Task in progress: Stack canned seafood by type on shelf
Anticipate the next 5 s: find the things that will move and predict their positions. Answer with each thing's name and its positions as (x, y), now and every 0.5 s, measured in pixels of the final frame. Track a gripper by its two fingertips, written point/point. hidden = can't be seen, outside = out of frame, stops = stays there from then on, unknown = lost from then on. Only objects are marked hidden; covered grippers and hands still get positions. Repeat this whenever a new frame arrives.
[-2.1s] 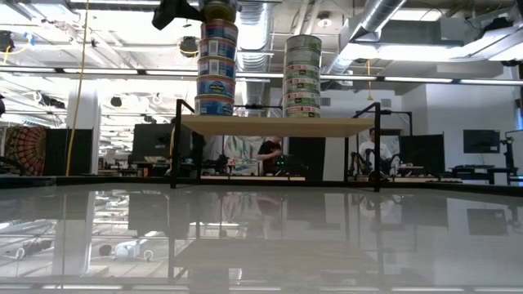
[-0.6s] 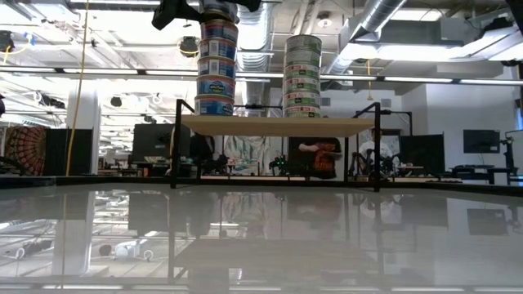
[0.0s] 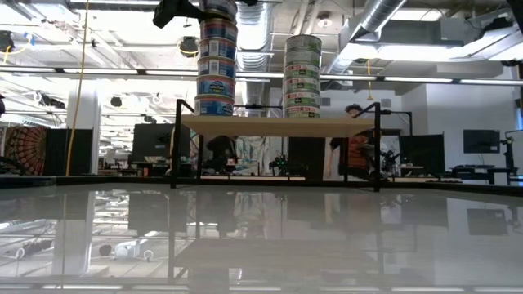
robot's left gripper: outside/(207, 17) outside/(208, 14) outside/(209, 14) outside/(210, 12) outside/(211, 11) outside/(213, 8) outside/(214, 1) outside outside outside (174, 27)/(168, 11)
robot's right gripper: outside outside (220, 1)/outside outside outside outside outside outside outside outside outside/(341, 21)

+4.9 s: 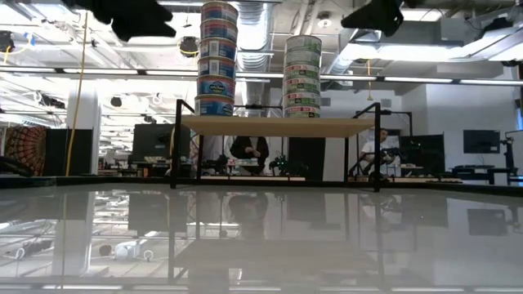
robot's left gripper: (176, 28)/(173, 15) (147, 3)/outside (112, 12)/outside (105, 26)/outside (84, 28)/outside (79, 58)/(27, 27) (91, 65)/(48, 37) (91, 66)/(48, 38) stops
robot's right gripper: outside/(341, 24) outside outside outside/(434, 7) outside/(450, 26) outside/(455, 31) stops

